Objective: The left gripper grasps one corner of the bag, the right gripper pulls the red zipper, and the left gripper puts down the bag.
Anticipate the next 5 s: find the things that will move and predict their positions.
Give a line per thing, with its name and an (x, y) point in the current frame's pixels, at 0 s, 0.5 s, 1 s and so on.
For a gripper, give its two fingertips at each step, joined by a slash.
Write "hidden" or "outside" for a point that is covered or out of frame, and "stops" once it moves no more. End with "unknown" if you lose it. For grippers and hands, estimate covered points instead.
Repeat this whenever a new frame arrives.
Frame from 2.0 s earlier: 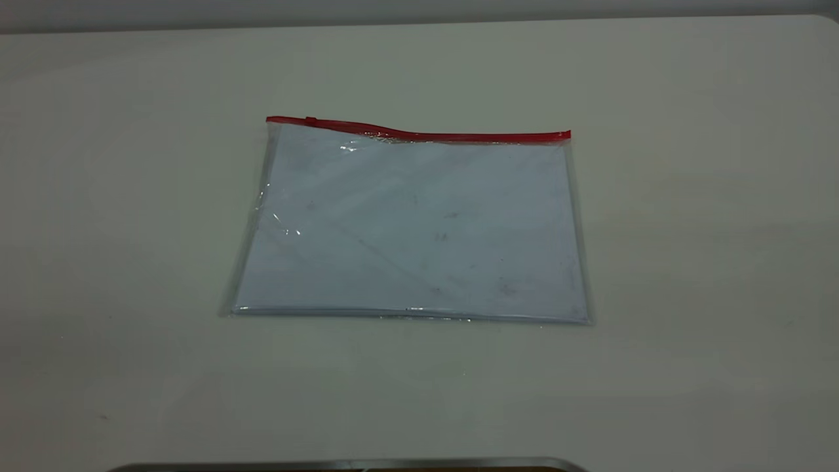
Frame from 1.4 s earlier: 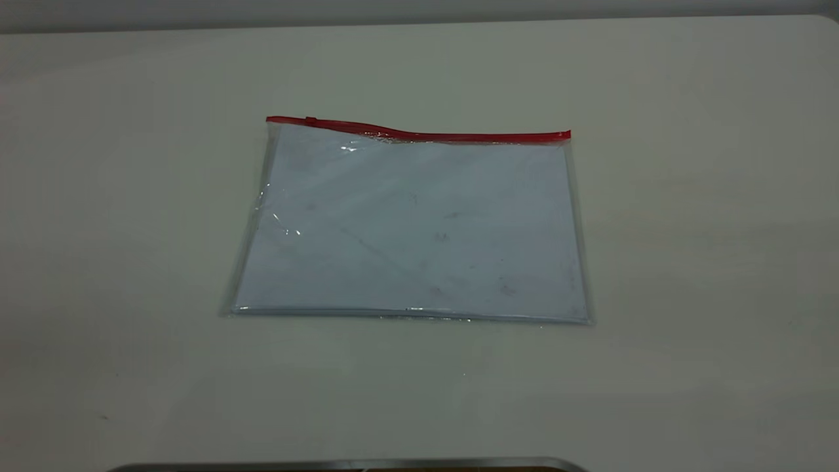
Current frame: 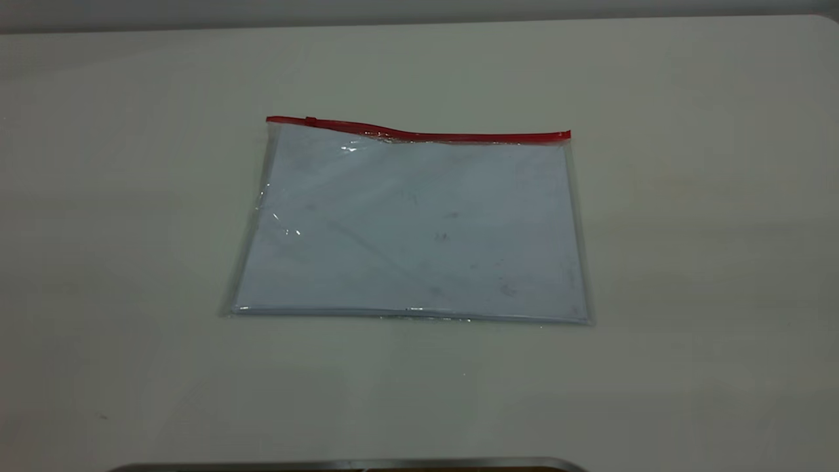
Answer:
clear plastic bag with red zipper: (413, 223) (413, 223) (413, 223) (413, 223) (413, 223) (413, 223) (413, 222) (413, 222) (413, 210) (423, 206) (459, 212)
robot's left gripper: outside outside (53, 21)/(114, 10) (174, 86)/(218, 76) (223, 129)/(261, 118) (245, 134)/(280, 124) (280, 156)/(315, 149) (305, 159)/(313, 158) (326, 110)/(327, 112) (362, 96)/(361, 99) (400, 80)/(399, 83)
robot's right gripper: outside outside outside outside outside outside outside outside (789, 42)/outside (577, 51)/(613, 31) (466, 56)/(495, 38)

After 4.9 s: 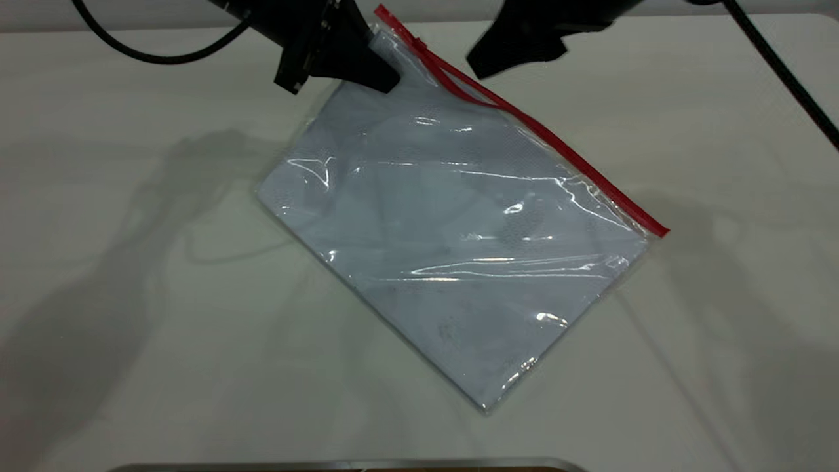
clear plastic bag with red zipper: (456, 211) (471, 216) (488, 220) (493, 218) (492, 220) (490, 222) (483, 218) (479, 206) (478, 204) (486, 202) (493, 203)
robot's left gripper: (398, 80)/(397, 83) (417, 84)/(416, 88) (438, 80)/(437, 84) (442, 75)/(441, 78) (442, 77)/(442, 80) (444, 79)/(443, 83) (435, 75)/(435, 78) (432, 68)/(432, 71) (429, 74)/(429, 77) (436, 64)/(436, 67) (437, 64)/(437, 67)
robot's right gripper: (476, 63)/(505, 44) (441, 51)/(468, 36) (442, 41)/(461, 32) (448, 46)/(456, 42) (456, 54)/(459, 53) (464, 67)/(466, 66) (475, 81)/(481, 78) (475, 71)/(491, 65) (456, 46)/(481, 35) (457, 36)/(470, 31) (455, 30)/(466, 26)

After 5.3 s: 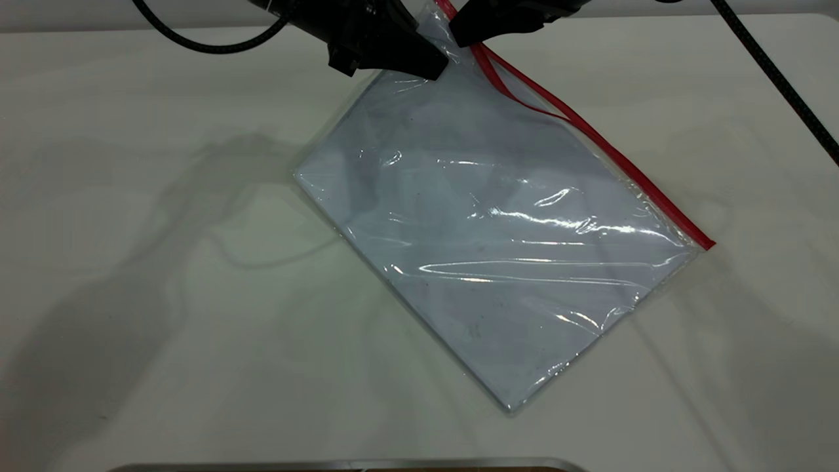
clear plastic bag with red zipper: (497, 205) (497, 205) (495, 206) (488, 209) (484, 206) (471, 187) (452, 181) (437, 187) (434, 197) (430, 207) (429, 211)
robot's left gripper: (446, 66)/(446, 69) (448, 67)/(448, 70) (449, 61)/(449, 64) (448, 65)/(448, 67) (448, 61)/(449, 63) (407, 43)/(407, 45) (387, 47)/(387, 49) (374, 55)/(374, 57) (367, 51)/(370, 58) outside/(345, 6) outside
robot's right gripper: (456, 29)/(463, 26) (462, 34)/(464, 33) (485, 46)/(487, 45) (501, 70)/(503, 70) (516, 76)/(519, 75) (545, 95)/(547, 94) (581, 134)/(584, 133) (637, 176)/(640, 174) (630, 178)/(647, 169) (628, 88)/(661, 69) outside

